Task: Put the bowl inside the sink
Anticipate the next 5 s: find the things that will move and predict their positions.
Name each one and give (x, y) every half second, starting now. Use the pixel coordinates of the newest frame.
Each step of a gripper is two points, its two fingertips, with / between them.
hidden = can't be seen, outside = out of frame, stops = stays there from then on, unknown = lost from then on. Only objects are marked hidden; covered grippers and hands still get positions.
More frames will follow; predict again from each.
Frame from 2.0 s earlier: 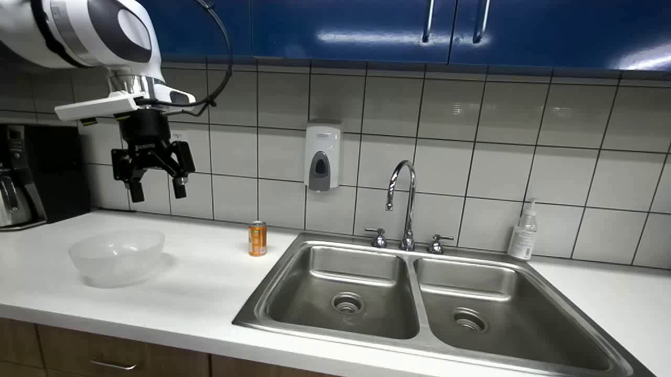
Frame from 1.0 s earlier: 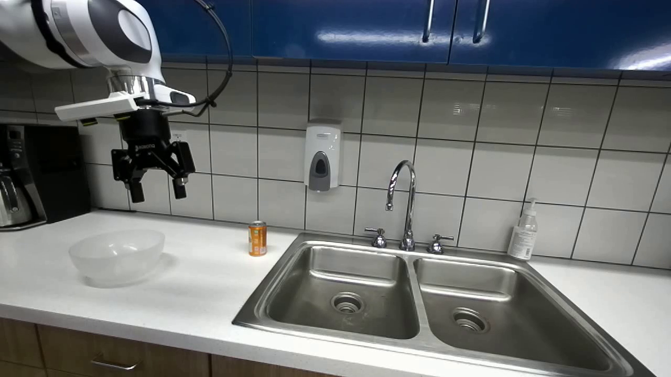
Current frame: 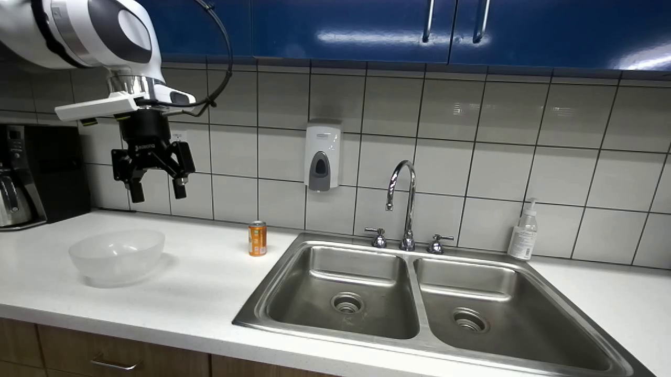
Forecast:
gripper: (182, 198)/(141, 202) (180, 199)/(139, 203) (155, 198)/(111, 204) (123, 201)/(75, 208) (97, 205)/(49, 210) (85, 219)/(40, 225) (82, 233)/(41, 238) (99, 241)/(62, 246) (99, 245)/(63, 249) (99, 246)/(65, 250) (94, 250)/(80, 252)

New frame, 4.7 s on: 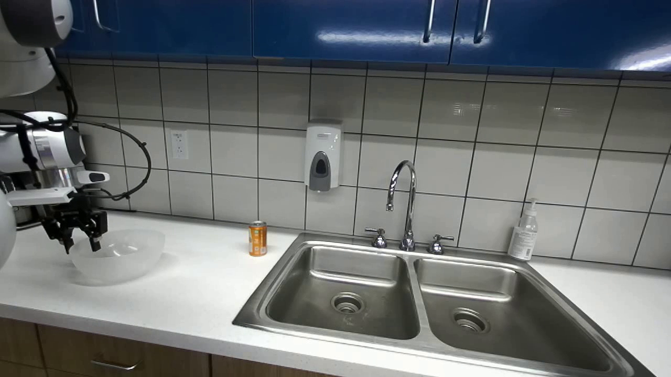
translucent plastic bowl: (117, 258) (119, 256) (125, 247) (133, 237) (157, 224) (185, 220) (218, 222) (252, 225) (284, 230) (324, 240) (347, 255)
gripper: (97, 249)/(72, 251) (90, 251)/(87, 252) (92, 249)/(90, 249) (100, 233)/(98, 233) (127, 220)/(126, 220) (156, 216)/(154, 216) (182, 217)/(181, 217) (221, 220)/(220, 220) (250, 224)/(249, 224) (292, 238)/(291, 238) (317, 252)/(316, 252)

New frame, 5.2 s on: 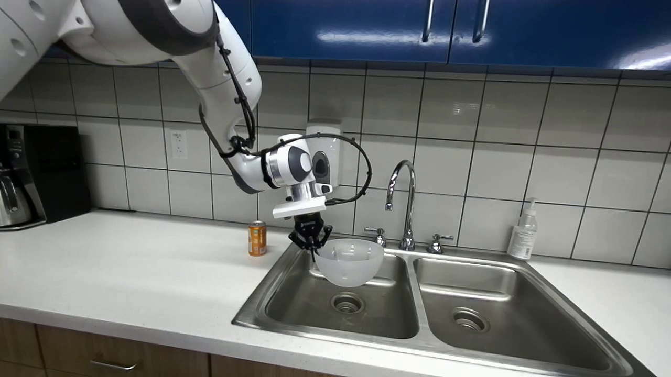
translucent plastic bowl: (349, 262) (356, 274) (359, 282) (362, 290) (362, 296) (361, 303) stops
gripper: (318, 262)/(316, 262) (326, 273)/(324, 273) (333, 280)/(331, 281) (332, 289)/(330, 289) (331, 294)/(329, 294) (333, 297)/(326, 297) (341, 292)/(318, 295) (350, 272)/(321, 276) (351, 254)/(322, 257) (329, 244)/(297, 246) (279, 254)/(242, 255)

